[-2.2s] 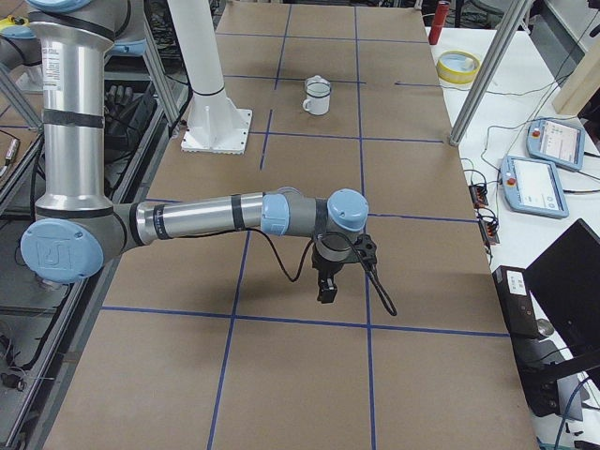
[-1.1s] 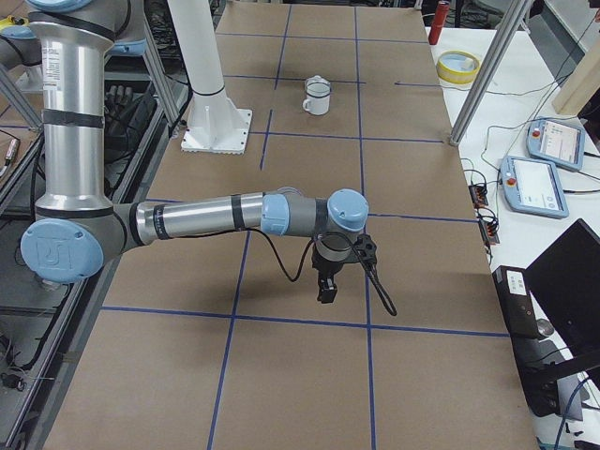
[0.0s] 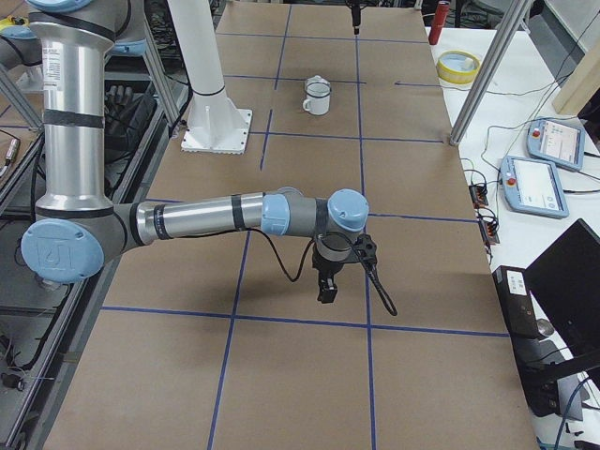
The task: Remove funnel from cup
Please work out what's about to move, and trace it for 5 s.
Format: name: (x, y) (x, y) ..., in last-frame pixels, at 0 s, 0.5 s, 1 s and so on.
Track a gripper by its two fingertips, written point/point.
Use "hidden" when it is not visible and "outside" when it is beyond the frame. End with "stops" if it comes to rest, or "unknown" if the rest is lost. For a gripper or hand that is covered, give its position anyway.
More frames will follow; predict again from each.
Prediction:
clear funnel: (318, 91) (318, 91) (318, 91) (318, 91) (318, 91) (313, 82) (334, 71) (361, 62) (382, 73) (393, 82) (394, 87)
robot's left gripper: (355, 32)/(356, 40) (338, 66)/(342, 75) (326, 87)/(331, 98) (321, 94)/(326, 103) (320, 97)/(322, 103) (318, 94)/(318, 95) (334, 71)/(335, 71) (375, 65)/(376, 65) (402, 75)/(403, 74) (406, 82)/(407, 82) (403, 88)/(404, 88)

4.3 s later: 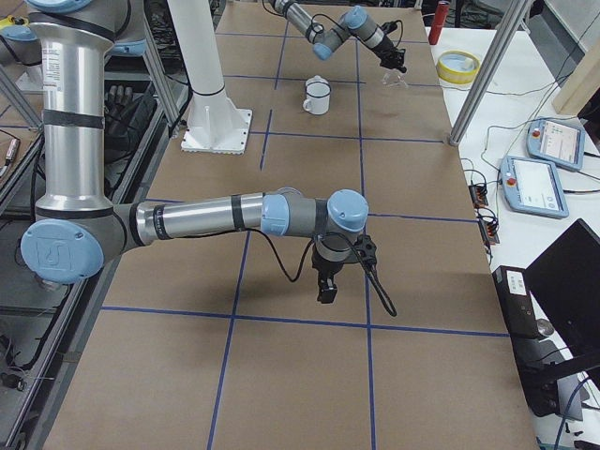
clear funnel: (393, 79) (393, 85) (394, 90) stops
robot's left gripper: (407, 78)/(408, 78) (405, 86)/(406, 85) (399, 90)/(403, 88) (386, 82)/(399, 78) (364, 61)/(373, 66) (345, 49)/(349, 59) (331, 61)/(333, 72) (322, 72)/(323, 82) (321, 75)/(322, 84) (320, 77)/(321, 86) (318, 79)/(319, 88)

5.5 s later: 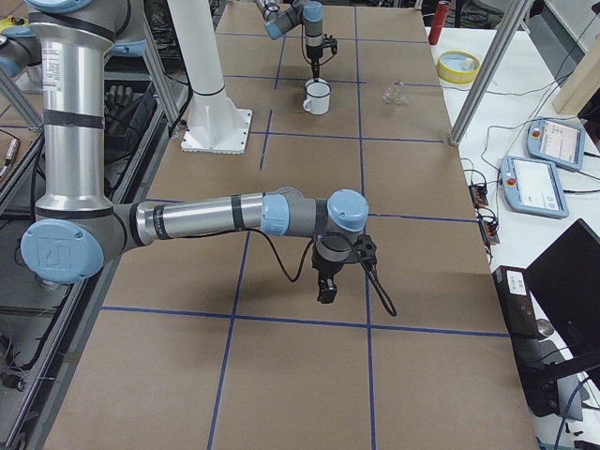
white lid with knob: (317, 83) (318, 75) (319, 68) (320, 69) (320, 78) (319, 85) stops
robot's left gripper: (316, 83)/(317, 88) (316, 81)/(316, 85) (318, 63)/(319, 67) (321, 65)/(322, 68) (322, 78)/(323, 82) (318, 82)/(320, 86) (317, 83)/(319, 87) (317, 84)/(319, 88) (317, 84)/(319, 88) (318, 77)/(322, 86) (346, 36)/(344, 46)

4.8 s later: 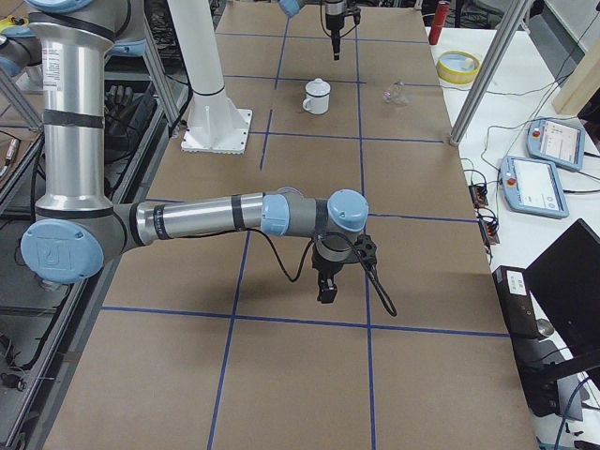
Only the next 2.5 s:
robot's left gripper: (335, 54)/(336, 65) (350, 9)/(347, 18) outside/(335, 4) stops

